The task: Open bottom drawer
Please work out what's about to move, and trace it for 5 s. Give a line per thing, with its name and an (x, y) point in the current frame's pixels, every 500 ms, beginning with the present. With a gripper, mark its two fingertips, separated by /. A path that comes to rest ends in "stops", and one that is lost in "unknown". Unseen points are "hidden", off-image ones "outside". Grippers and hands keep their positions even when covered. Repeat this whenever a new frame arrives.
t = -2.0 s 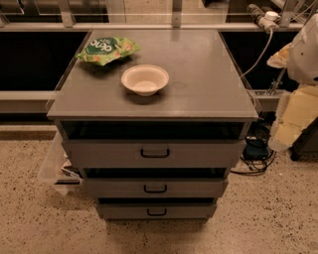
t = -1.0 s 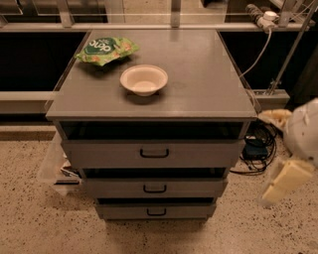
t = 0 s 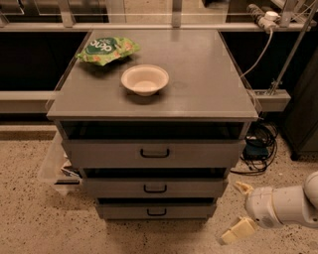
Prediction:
robot gripper: (234, 184)/(220, 242) (232, 187)/(216, 242) (225, 190)/(209, 242) (215, 194)/(199, 242) (205, 198)/(189, 242) (205, 205)/(188, 247) (201, 214)/(183, 252) (193, 216)/(177, 252) (187, 211)/(173, 249) (187, 203)/(173, 241) (190, 198)/(173, 234)

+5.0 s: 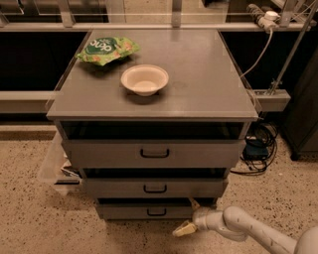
robot gripper: (190, 198)/(173, 234) (193, 196)/(175, 230) (196, 195)/(176, 225) (197, 192)/(178, 222) (198, 195)/(178, 224) (198, 198)/(178, 228) (195, 198)/(179, 230) (195, 203)/(185, 239) (196, 207)/(189, 246) stops

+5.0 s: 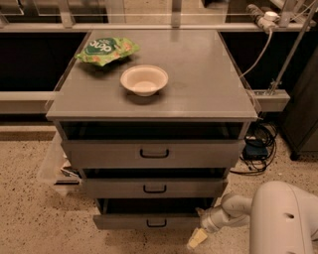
gray drawer with black handle: (156, 215) (156, 216) (156, 218) (156, 219) (156, 219) (156, 220) (156, 222) (156, 222) (156, 223) (156, 224) (156, 225)
robot gripper: (196, 208)/(189, 247) (197, 210)/(189, 249) (197, 213)/(190, 251) (197, 215)/(190, 252) (196, 216)/(190, 252) (196, 218)/(191, 252) (195, 220)/(191, 252) (195, 222)/(191, 252) (194, 223)/(191, 252) (194, 225)/(192, 252) (193, 227)/(192, 252)

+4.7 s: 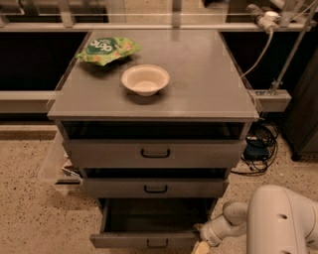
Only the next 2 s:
gray drawer with black handle: (156, 224) (156, 226) (156, 228) (156, 230) (156, 232)
robot gripper: (194, 226)/(192, 252) (193, 228)/(192, 252) (195, 232)/(193, 252) (197, 235)/(195, 252) (200, 239)/(196, 252)

